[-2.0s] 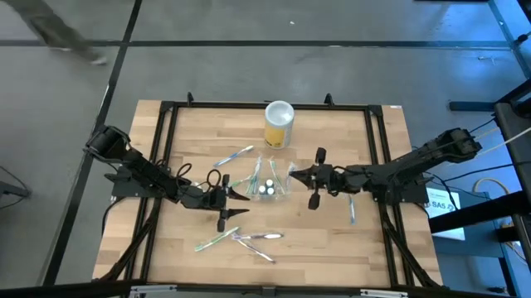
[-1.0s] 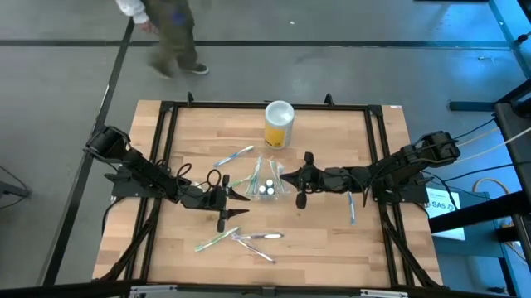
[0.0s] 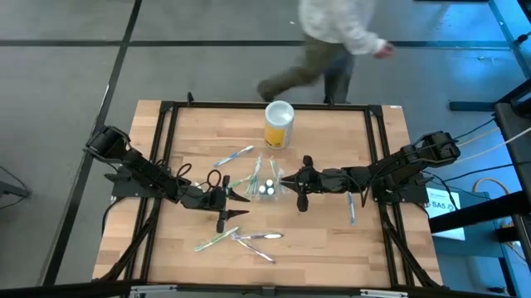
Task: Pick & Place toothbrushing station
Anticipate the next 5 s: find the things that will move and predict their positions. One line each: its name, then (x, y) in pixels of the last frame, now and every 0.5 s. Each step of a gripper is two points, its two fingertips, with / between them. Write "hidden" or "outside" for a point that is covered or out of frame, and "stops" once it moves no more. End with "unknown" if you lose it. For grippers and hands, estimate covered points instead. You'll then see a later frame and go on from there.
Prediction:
green and white toothbrush: (211, 198) (211, 198) (211, 198) (211, 198) (211, 198) hidden hidden hidden (228, 206) (234, 202) (241, 202)
robot's left gripper: (250, 202)/(249, 211) (250, 204)/(249, 213) (246, 210)/(243, 219) (219, 211)/(215, 220) (218, 206)/(214, 213) (218, 202)/(213, 209) (215, 204)/(212, 209) (215, 206)/(214, 207) (239, 211)/(238, 212) (243, 199)/(242, 201) (243, 203)/(243, 204)
robot's right gripper: (281, 183)/(281, 180) (280, 189)/(283, 174) (289, 203)/(289, 185) (291, 211)/(291, 193) (292, 213)/(291, 195) (292, 212)/(291, 196) (292, 211)/(291, 196) (292, 211)/(291, 197) (292, 210)/(291, 198) (291, 208)/(290, 197) (287, 209)/(286, 198)

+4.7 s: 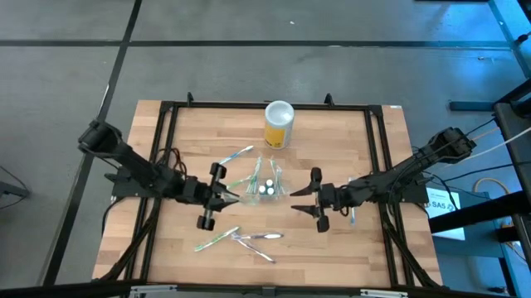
green and white toothbrush: (238, 199) (243, 204) (247, 208) (248, 207) (248, 206) (247, 206) (252, 204) (262, 201) (274, 207) (276, 208) (268, 206)
robot's left gripper: (239, 198)/(238, 199) (246, 207)/(245, 209) (249, 208)/(249, 209) (249, 206)/(249, 207) (249, 204)/(249, 206) (250, 204)/(250, 206) (254, 203)/(252, 210) (251, 206)/(246, 216) (249, 212)/(241, 219) (258, 197)/(254, 201) (258, 199)/(254, 202)
robot's right gripper: (291, 207)/(290, 196) (275, 212)/(275, 200) (257, 221)/(257, 202) (256, 216)/(257, 198) (253, 213)/(253, 201) (252, 208)/(252, 207) (253, 207)/(253, 206) (271, 194)/(271, 193) (285, 192)/(285, 191) (286, 195)/(286, 194) (279, 188)/(279, 188)

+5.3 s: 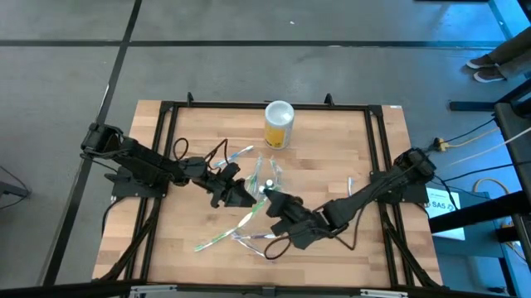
green and white toothbrush: (256, 207) (247, 209) (246, 210) (249, 208) (248, 207) (254, 197) (260, 188) (256, 176) stops
robot's left gripper: (256, 203)/(253, 206) (254, 209)/(250, 213) (255, 209)/(252, 214) (255, 209)/(255, 209) (255, 208)/(255, 208) (255, 208)/(255, 209) (260, 192)/(260, 193) (258, 177)/(259, 178) stops
robot's right gripper: (265, 189)/(265, 189) (257, 189)/(256, 189) (256, 188)/(255, 188) (256, 189)/(255, 189) (258, 199)/(254, 198) (266, 210)/(263, 208) (275, 195)/(280, 189) stops

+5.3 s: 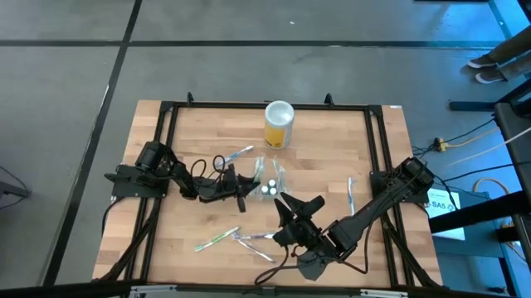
robot's left gripper: (260, 181)/(260, 183) (260, 180)/(261, 185) (260, 179)/(262, 187) (258, 180)/(260, 190) (251, 179)/(254, 190) (240, 179)/(243, 191) stops
robot's right gripper: (276, 198)/(281, 192) (276, 197)/(281, 192) (276, 198)/(281, 192) (277, 200)/(282, 194) (287, 202)/(292, 197) (301, 206)/(304, 201) (316, 204)/(319, 196) (330, 195)/(334, 187) (340, 191)/(345, 186) (344, 206)/(349, 200) (354, 201)/(360, 195)

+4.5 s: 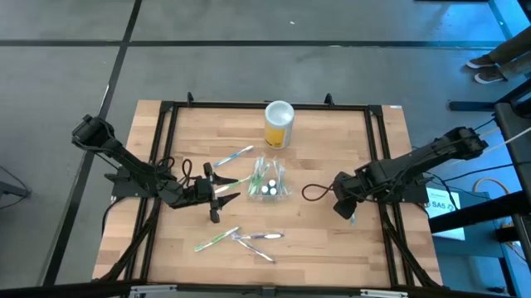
blue and white toothbrush: (352, 200) (352, 200) (352, 200) (351, 200) (350, 200) (346, 197) (336, 192) (320, 188) (306, 177) (290, 177) (287, 177)
robot's right gripper: (344, 206)/(349, 200) (354, 201)/(360, 195) (350, 200)/(358, 192) (350, 202)/(358, 194) (347, 202)/(353, 196) (350, 200)/(350, 200) (343, 197)/(343, 196) (316, 188)/(316, 187) (302, 176)/(302, 175) (287, 178)/(287, 177) (285, 176)/(285, 176)

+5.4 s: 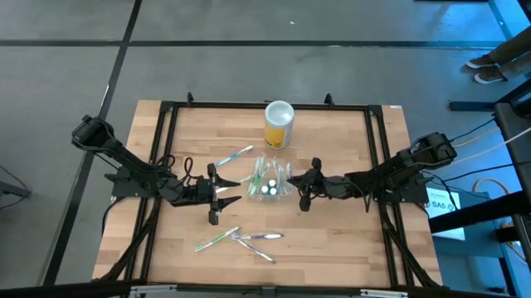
robot's left gripper: (241, 185)/(242, 197) (241, 185)/(242, 197) (241, 185)/(242, 197) (241, 185)/(242, 197) (241, 189)/(241, 200) (232, 182)/(234, 193) (220, 159)/(223, 168) (222, 146)/(227, 152) (230, 152)/(235, 158) (232, 155)/(237, 161) (230, 157)/(233, 161)
robot's right gripper: (288, 179)/(288, 179) (288, 185)/(289, 182) (286, 188)/(289, 180) (287, 188)/(291, 176) (296, 184)/(298, 175) (300, 182)/(302, 171) stops

